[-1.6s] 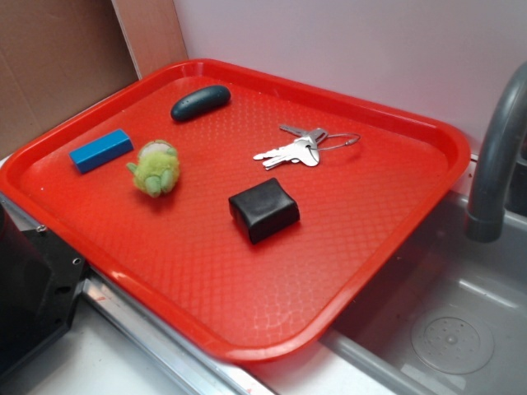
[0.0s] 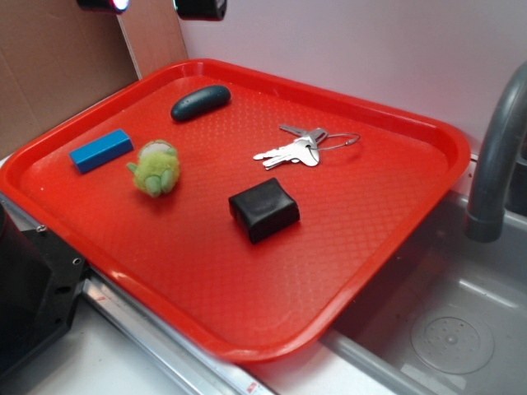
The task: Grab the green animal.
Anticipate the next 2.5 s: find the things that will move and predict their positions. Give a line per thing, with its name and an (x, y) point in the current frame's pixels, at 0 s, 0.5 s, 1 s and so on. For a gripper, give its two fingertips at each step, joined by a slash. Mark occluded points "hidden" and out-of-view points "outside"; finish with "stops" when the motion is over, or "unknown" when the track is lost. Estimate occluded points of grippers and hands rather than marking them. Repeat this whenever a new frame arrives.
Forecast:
green plush animal: (156, 169) (156, 169) (152, 168) (142, 167) (137, 160) (130, 83)
robot's right gripper: (122, 16)/(198, 21) (142, 69)/(200, 85) (137, 152)/(192, 177) (131, 167)/(171, 185) (138, 157)/(166, 169) (120, 52)/(149, 57)

